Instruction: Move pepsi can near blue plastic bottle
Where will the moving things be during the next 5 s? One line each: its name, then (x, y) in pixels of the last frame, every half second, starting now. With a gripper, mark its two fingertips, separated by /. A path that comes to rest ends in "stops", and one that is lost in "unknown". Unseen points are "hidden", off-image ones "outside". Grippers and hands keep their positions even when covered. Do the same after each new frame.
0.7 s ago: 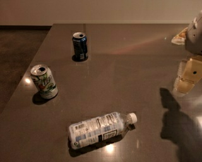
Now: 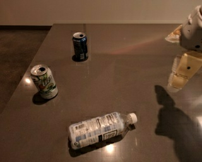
dark blue pepsi can: (80, 47) (80, 47) (80, 47) (80, 47) (80, 47) (80, 47) (80, 47) (80, 47) (78, 47) (86, 47) (95, 54)
robot gripper with tan fingers: (171, 90)/(166, 39) (145, 77)/(145, 36) (118, 65)/(125, 32) (94, 56)/(106, 30) (80, 55)/(94, 30) (71, 55)/(86, 32) (67, 55)/(84, 34) (70, 50)/(80, 37) (72, 47)/(76, 37) (80, 48)/(84, 36) (91, 57)/(94, 41)

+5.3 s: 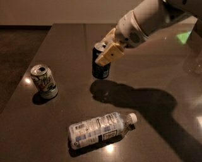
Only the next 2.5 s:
dark blue pepsi can: (101, 60) (106, 75) (105, 86) (103, 93) (101, 95) (100, 97)
robot gripper with tan fingers: (98, 64)/(101, 45) (106, 80)/(102, 59) (106, 92)/(99, 70) (104, 101)/(95, 78) (103, 106)/(92, 80) (102, 110)/(90, 81)

